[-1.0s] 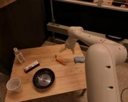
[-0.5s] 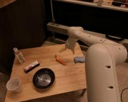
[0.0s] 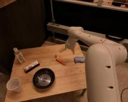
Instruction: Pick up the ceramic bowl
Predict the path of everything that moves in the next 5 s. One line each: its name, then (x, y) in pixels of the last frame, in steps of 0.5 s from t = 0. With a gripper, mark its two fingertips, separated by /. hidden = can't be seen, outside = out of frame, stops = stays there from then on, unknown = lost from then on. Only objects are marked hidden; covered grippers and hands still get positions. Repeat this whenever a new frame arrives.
robot's right gripper: (60, 52)/(72, 53) (60, 52)/(72, 53) (60, 52)/(72, 53) (56, 58)/(68, 58) (54, 65)/(66, 65) (51, 65)/(62, 65) (47, 68)/(58, 66) (47, 69)/(55, 68) (47, 70)/(55, 68) (47, 70)/(55, 68) (47, 71)/(55, 69)

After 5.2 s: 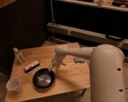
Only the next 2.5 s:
black ceramic bowl: (44, 79) (44, 79) (44, 79) (44, 79) (43, 77) (43, 74)
robot's right gripper: (48, 71)/(56, 69) (48, 72)/(56, 70) (48, 74)/(56, 72) (48, 75)/(55, 74) (51, 74)/(52, 74) (53, 69)/(54, 69)

